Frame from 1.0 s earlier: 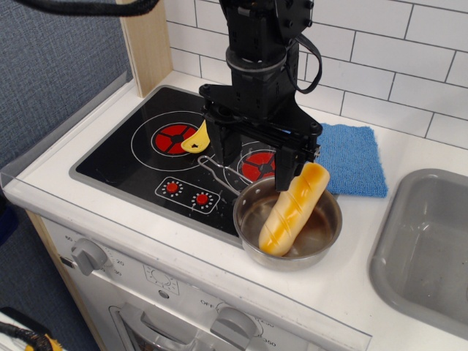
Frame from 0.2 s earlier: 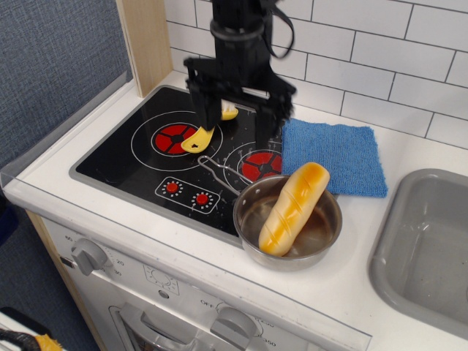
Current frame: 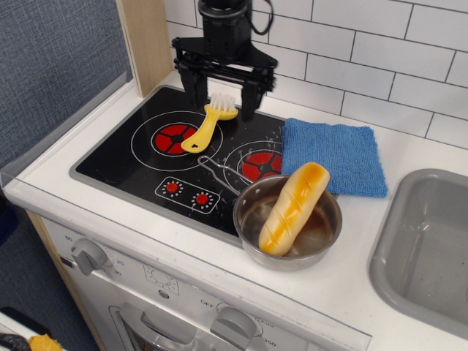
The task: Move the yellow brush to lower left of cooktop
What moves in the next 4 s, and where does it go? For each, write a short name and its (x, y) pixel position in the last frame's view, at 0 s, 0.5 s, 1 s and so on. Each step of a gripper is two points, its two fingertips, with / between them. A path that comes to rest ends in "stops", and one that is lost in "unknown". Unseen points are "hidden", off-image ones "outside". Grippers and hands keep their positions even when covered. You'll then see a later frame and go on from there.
yellow brush: (210, 124) (210, 124) (210, 124) (204, 124) (144, 95) (83, 144) (88, 168) stops
black robot gripper: (197, 107)/(247, 120) (189, 119)/(236, 133) (194, 130)/(230, 142) (191, 130)/(213, 136) (129, 98)/(154, 105) (67, 150)/(89, 158) (69, 168)/(96, 180) (62, 153)/(103, 170) (42, 135)/(91, 151)

